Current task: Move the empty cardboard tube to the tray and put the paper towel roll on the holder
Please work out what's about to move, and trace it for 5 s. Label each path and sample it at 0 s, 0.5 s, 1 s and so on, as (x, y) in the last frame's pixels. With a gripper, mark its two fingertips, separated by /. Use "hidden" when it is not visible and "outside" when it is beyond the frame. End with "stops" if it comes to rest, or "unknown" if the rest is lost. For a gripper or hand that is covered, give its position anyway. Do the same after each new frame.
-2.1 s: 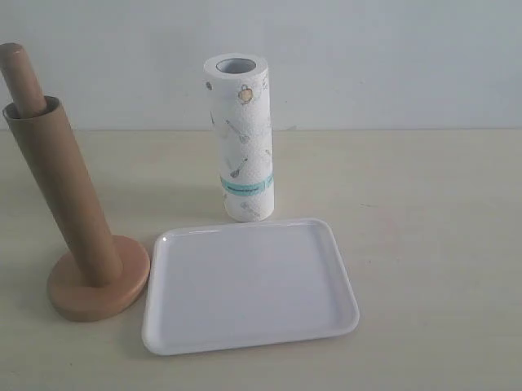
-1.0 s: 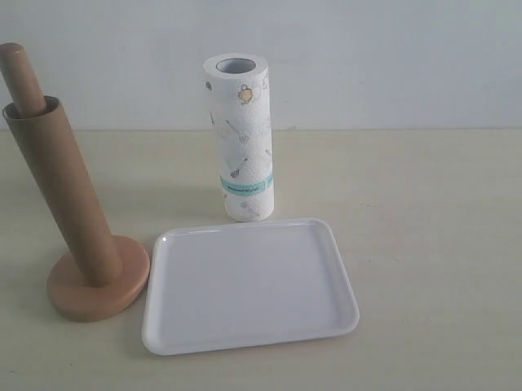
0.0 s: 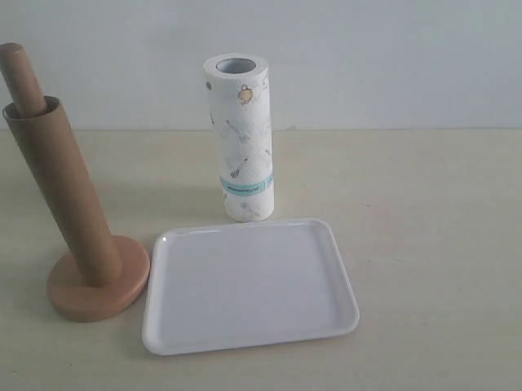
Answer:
brown cardboard tube: (68, 192) (68, 192) (68, 192) (59, 164) (44, 116) (16, 39) hidden hidden (33, 18) (91, 38) (251, 87)
robot's left gripper: outside (18, 217)/(43, 223) (20, 177)/(91, 197) (62, 178)/(97, 189) (34, 106)/(71, 115) outside outside outside outside outside (276, 6)/(310, 61)

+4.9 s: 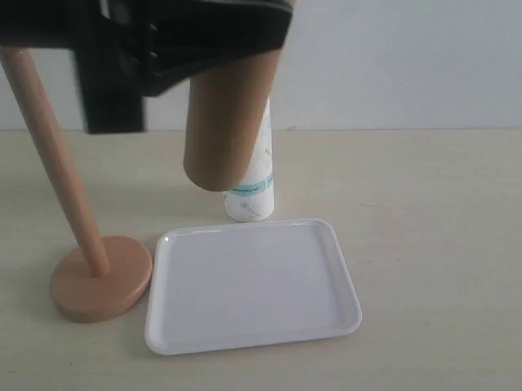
brown cardboard tube: (238, 75) (300, 135) (277, 200) (258, 246) (258, 257) (255, 273) (250, 273) (241, 260) (240, 251) (239, 242) (238, 237)
robot's left gripper: outside/(283, 23) (290, 121)/(313, 168) (273, 176)/(290, 217) (263, 226)/(270, 268) (265, 230)/(269, 273) (260, 253)/(263, 294) (257, 250)/(261, 291) (274, 216)/(282, 274) (307, 170)/(315, 187) (268, 116)/(271, 121) (131, 75)/(134, 81)

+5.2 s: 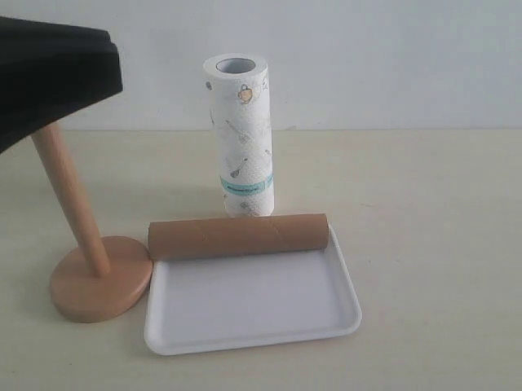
robot's left gripper: (106, 55)/(109, 61) (77, 33)/(79, 39) outside outside outside outside outside stops

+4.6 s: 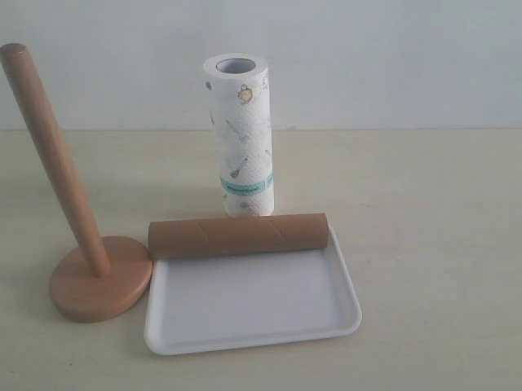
white printed paper towel roll: (241, 138) (241, 138) (241, 138) (241, 138) (241, 138) (241, 138) (241, 138) (241, 138) (244, 136) (247, 134) (250, 132)
robot's right gripper: outside outside (519, 46)/(520, 46) (370, 143)/(371, 143) (324, 170)/(325, 170) (216, 159)/(278, 124) (214, 149)/(274, 120) (214, 143)/(272, 123) (221, 143)/(279, 124) (221, 151)/(278, 132) (230, 149)/(272, 135)

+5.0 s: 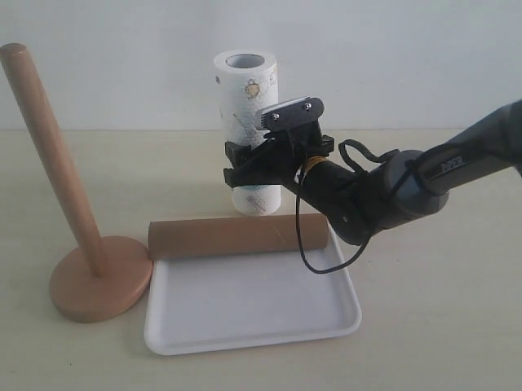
white printed paper towel roll: (250, 132) (254, 87) (257, 42) hidden (53, 10) (38, 21) (27, 38) (38, 75) (51, 115) (65, 159) (70, 183)
robot's right gripper: (230, 149)/(272, 135) (226, 143)/(269, 124) (233, 34)/(290, 22) outside outside outside outside outside/(71, 20) (15, 127)/(85, 106) (36, 179)/(98, 155) (46, 211)/(105, 182)

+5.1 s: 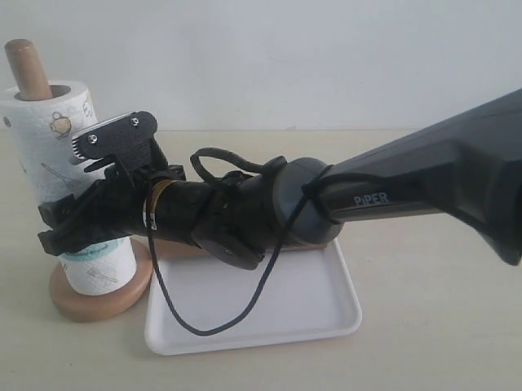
white printed paper towel roll: (71, 187) (66, 191) (65, 192) (61, 195) stops
robot's right gripper: (46, 211)/(105, 182) (37, 217)/(116, 179) (17, 153)/(108, 120) (0, 53)/(112, 31) outside (344, 124)/(430, 63) (387, 100)/(389, 99) (386, 100)/(388, 99) (344, 267)/(345, 266) (393, 261)/(394, 261) outside

